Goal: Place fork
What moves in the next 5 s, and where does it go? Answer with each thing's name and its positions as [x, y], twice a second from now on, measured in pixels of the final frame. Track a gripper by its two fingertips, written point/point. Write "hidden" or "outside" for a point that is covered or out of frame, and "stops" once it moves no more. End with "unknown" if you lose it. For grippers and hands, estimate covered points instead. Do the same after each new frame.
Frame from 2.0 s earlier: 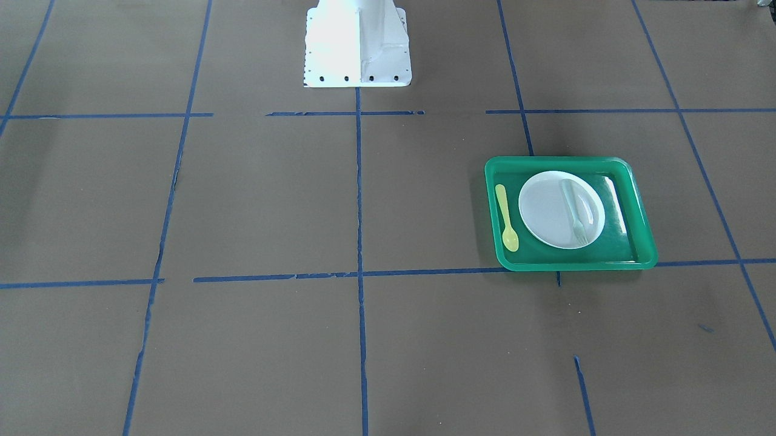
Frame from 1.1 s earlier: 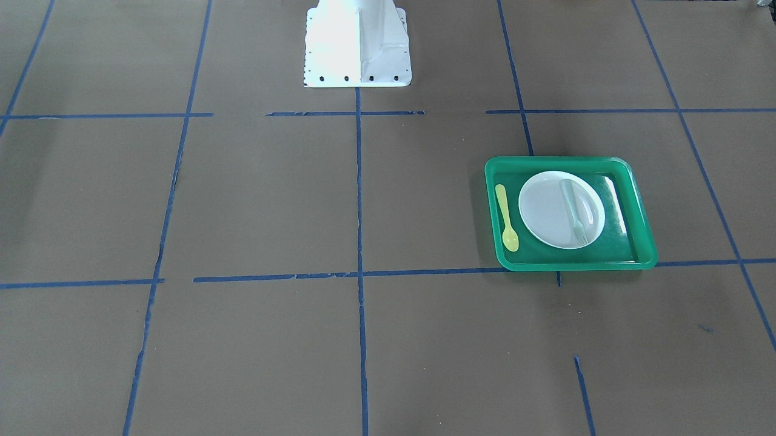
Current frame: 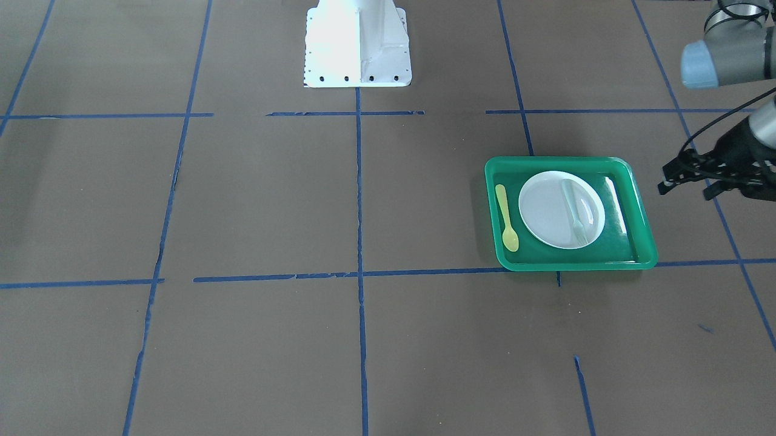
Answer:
robot's left gripper: [700, 196]/[659, 190] [609, 204]/[574, 200] [586, 209]/[556, 206] [582, 210]/[558, 208] [582, 209]/[562, 208] [582, 209]/[564, 208] [579, 209]/[565, 209] [575, 209]/[569, 209] stops

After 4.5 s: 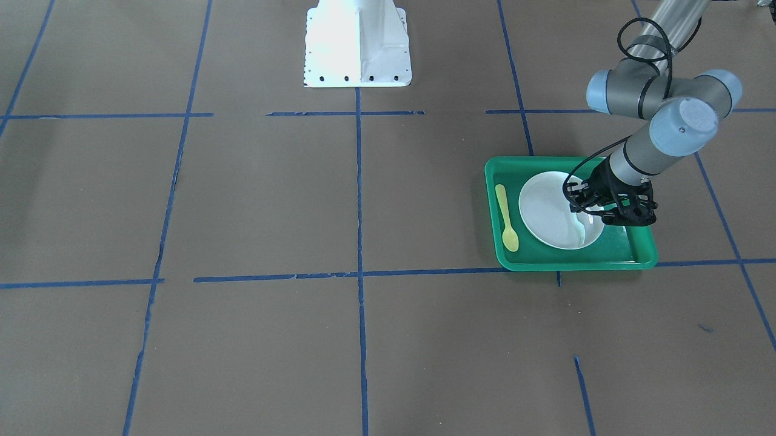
pale green fork: [577, 213] [578, 213] [579, 213] [582, 213] [591, 212] [601, 210] [609, 211] [617, 216] [625, 220] stops
robot's left gripper: [574, 209]/[572, 209] [574, 209]/[572, 209] [575, 210]/[572, 210] [575, 210]/[568, 210] [575, 210]/[569, 209] [578, 207]/[575, 206] [619, 205]/[616, 205] [629, 213]/[625, 213] [640, 216]/[621, 215] [729, 216]/[685, 211] outside

